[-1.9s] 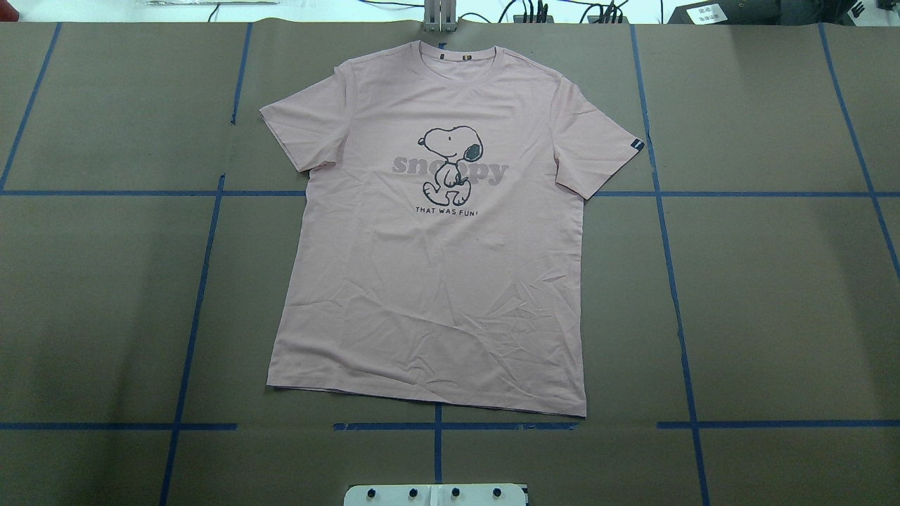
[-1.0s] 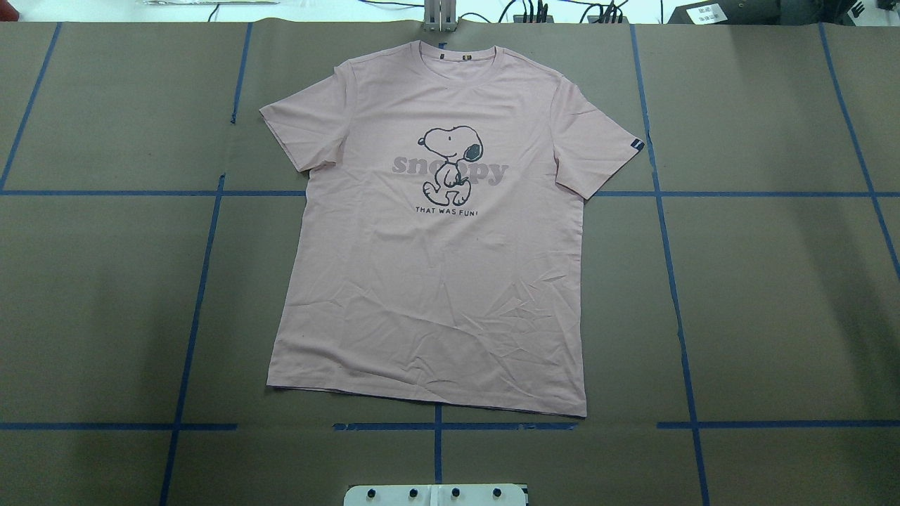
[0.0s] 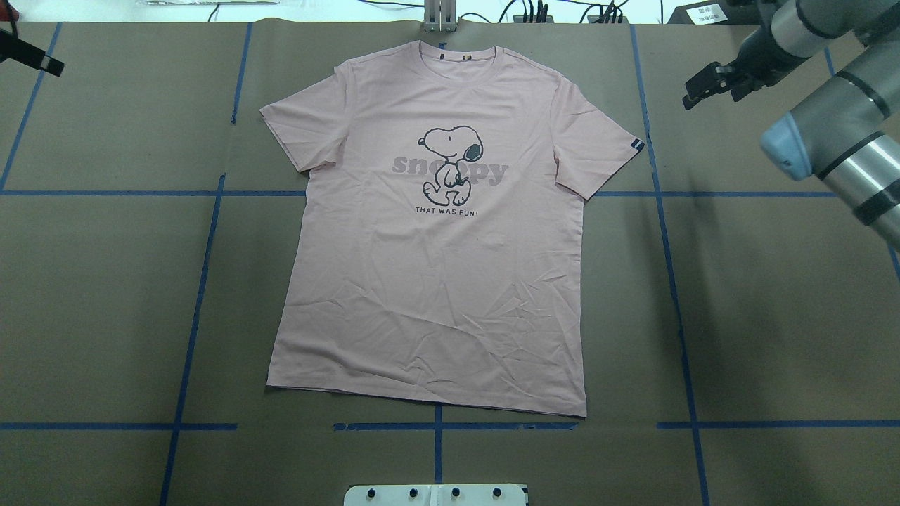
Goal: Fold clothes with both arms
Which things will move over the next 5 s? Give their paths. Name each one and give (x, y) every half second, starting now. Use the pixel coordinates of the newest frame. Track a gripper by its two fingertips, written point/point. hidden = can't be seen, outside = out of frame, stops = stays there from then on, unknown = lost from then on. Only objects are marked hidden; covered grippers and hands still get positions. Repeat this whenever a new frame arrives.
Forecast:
robot's left gripper: (18, 51)/(60, 71) (76, 48)/(122, 61) (104, 53)/(151, 62) (107, 53)/(153, 61) (107, 53)/(153, 62) (107, 52)/(154, 61) (108, 52)/(154, 61) (107, 52)/(154, 60) (107, 52)/(153, 61) (108, 53)/(154, 61) (116, 55)/(163, 62)
robot's right gripper: (684, 105)/(728, 98) (619, 120)/(663, 118) (615, 135)/(659, 131) (615, 138)/(658, 134) (616, 143)/(659, 140) (624, 141)/(646, 140) (628, 135)/(629, 135) (592, 115)/(593, 115) (521, 91)/(522, 91) (493, 86)/(494, 86) (469, 94)/(501, 93)

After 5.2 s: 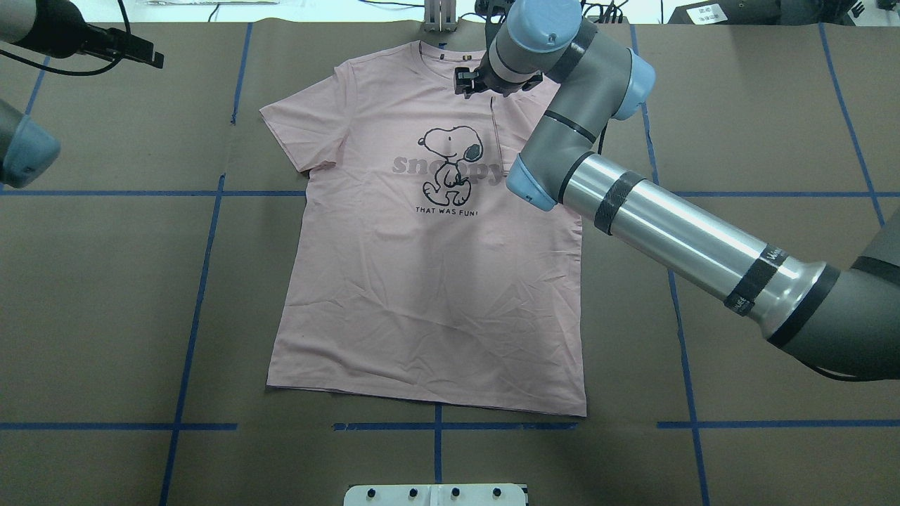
robot's left gripper: (147, 63)/(194, 68) (236, 96)/(283, 95) (239, 101)/(283, 100) (242, 100)/(284, 99) (249, 104)/(289, 104) (256, 110)/(292, 110) (270, 110)/(283, 110) (293, 100)/(293, 100) (366, 97)/(366, 97) (403, 116)/(404, 115) (403, 117)/(436, 104)
robot's right gripper: (465, 99)/(510, 99) (520, 116)/(570, 123) (562, 127)/(613, 131) (563, 126)/(614, 129) (562, 127)/(612, 130) (562, 127)/(612, 130) (561, 127)/(611, 131) (560, 128)/(611, 132) (564, 132)/(615, 135) stops

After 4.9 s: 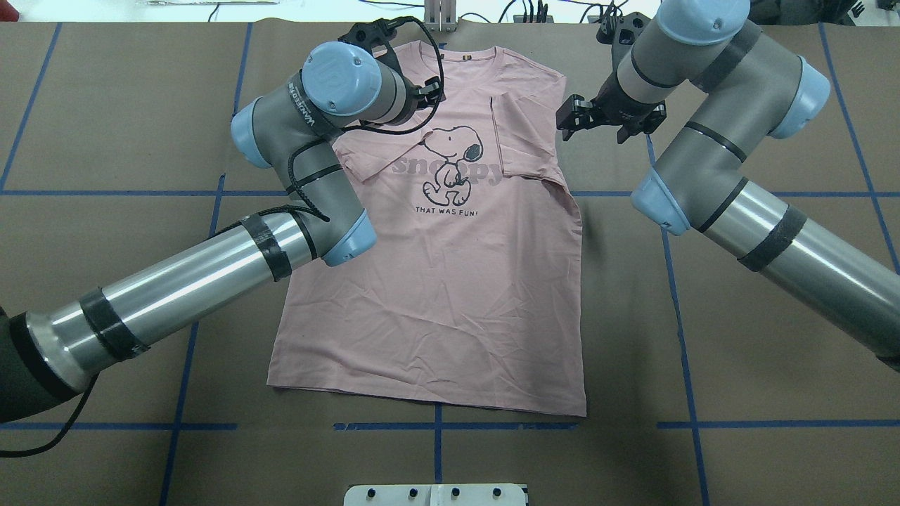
robot's left gripper: (403, 115)/(431, 104) (372, 144)/(420, 128) (302, 185)/(357, 179) (280, 204)/(336, 198) (281, 208)/(337, 203) (283, 208)/(339, 203) (283, 208)/(339, 203) (282, 208)/(338, 203) (283, 208)/(339, 203) (284, 207)/(340, 202) (278, 214)/(334, 209)
robot's right gripper: (566, 136)/(616, 139) (580, 169)/(631, 172) (561, 264)/(615, 271) (539, 349)/(594, 359) (545, 382)/(599, 392) (551, 388)/(605, 398) (551, 392)/(605, 402) (551, 400)/(601, 409) (560, 403)/(592, 408) (570, 405)/(580, 407) (570, 401)/(571, 401)

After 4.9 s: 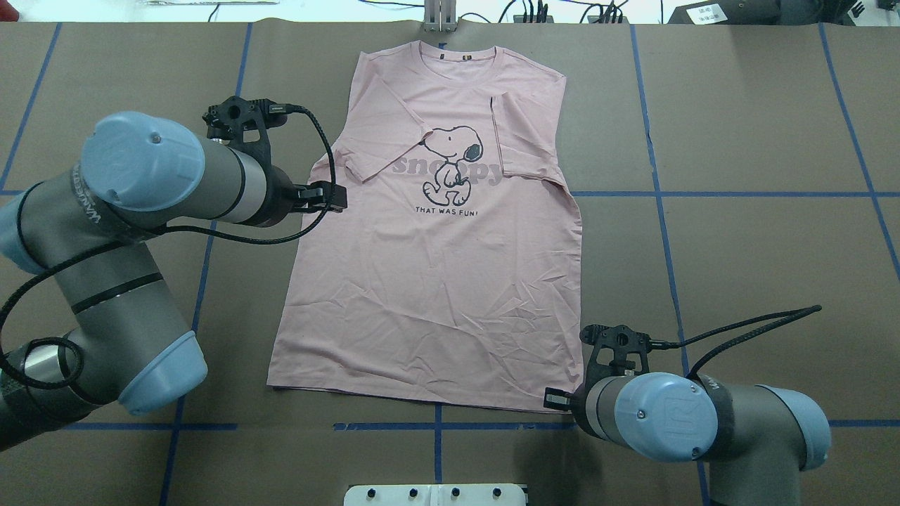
pink Snoopy T-shirt: (440, 236) (440, 236) (440, 236) (440, 236) (440, 236) (440, 236) (441, 236) (445, 243) (450, 287) (451, 310) (451, 266)
robot's left gripper: (281, 211)/(337, 205) (246, 280)/(301, 270) (246, 365)/(300, 349) (249, 383)/(302, 366) (247, 384)/(297, 368) (260, 380)/(291, 370) (280, 373)/(281, 373) (285, 379)/(286, 378) (290, 441)/(291, 441) (288, 456)/(289, 456) (307, 346)/(308, 345)
robot's right gripper: (571, 402)/(572, 403) (564, 393)/(565, 393) (563, 390)/(564, 390) (564, 387)/(565, 387) (565, 385)/(566, 386) (566, 385)/(567, 385) (568, 384)/(569, 385) (596, 396)/(597, 397) (608, 476)/(609, 476) (607, 452)/(609, 452) (588, 312)/(589, 312)

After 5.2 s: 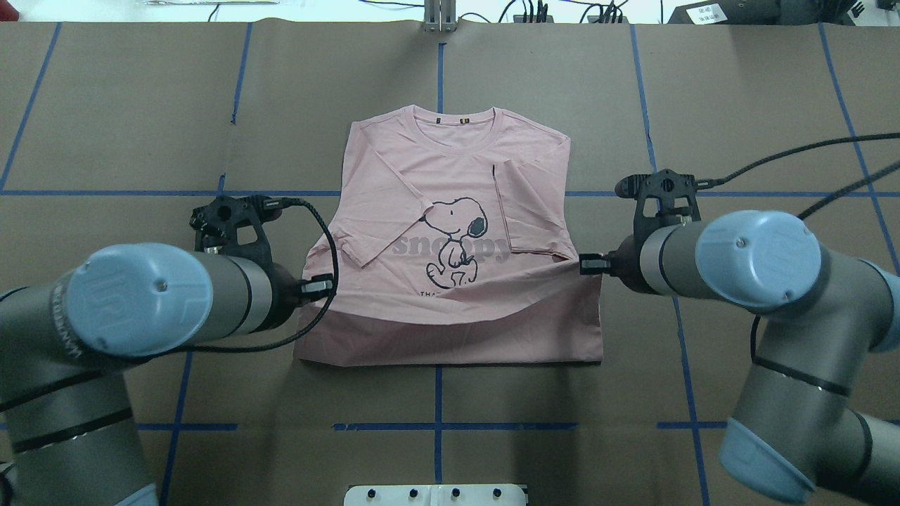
pink Snoopy T-shirt: (451, 245) (454, 224) (454, 209) (454, 199) stops
robot's left gripper: (311, 297)/(312, 297) (323, 197)/(324, 196) (311, 147)/(312, 147) (311, 125)/(312, 125) (313, 109)/(314, 109) (319, 105)/(320, 105) (321, 104)/(327, 102) (302, 107)/(347, 92) (309, 102)/(355, 86) (314, 104)/(360, 87) (316, 108)/(362, 90)
robot's right gripper: (597, 267)/(599, 267) (602, 195)/(603, 195) (599, 141)/(600, 141) (583, 113)/(584, 113) (586, 108)/(587, 108) (584, 105)/(585, 105) (578, 111)/(587, 112) (558, 120)/(602, 124) (559, 179)/(606, 191) (564, 225)/(611, 243) (570, 247)/(617, 264)

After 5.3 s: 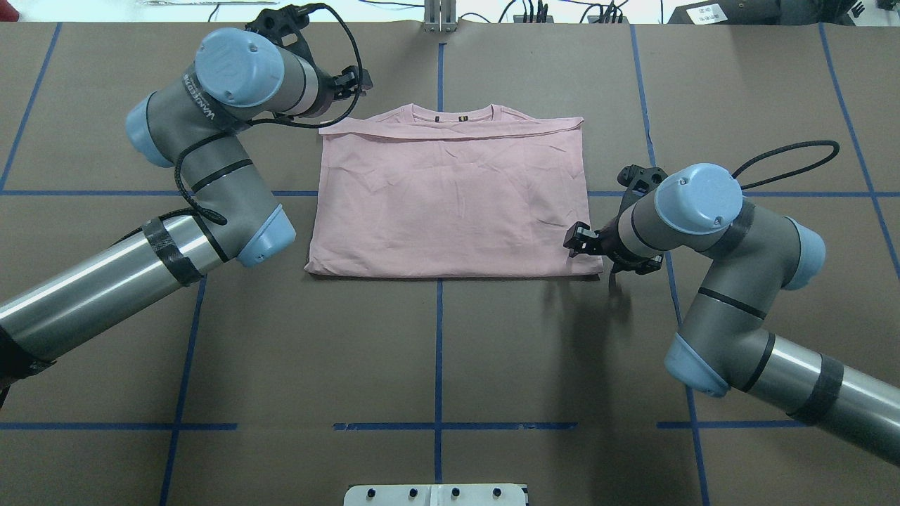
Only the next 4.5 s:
pink Snoopy T-shirt: (453, 194) (454, 196) (466, 211) (514, 295) (537, 338) (541, 349) stops
robot's left gripper: (316, 109)/(362, 90) (315, 110)/(360, 91) (314, 110)/(360, 92) (322, 114)/(368, 96) (335, 127)/(381, 108) (347, 176)/(395, 157) (354, 280)/(403, 256) (349, 328)/(396, 301) (351, 341)/(394, 316) (369, 342)/(382, 335)
robot's right gripper: (573, 253)/(613, 267) (584, 265)/(590, 267) (600, 293)/(601, 293) (624, 419)/(625, 419) outside (582, 439)/(639, 461) (565, 320)/(626, 351) (561, 282)/(619, 312) stops

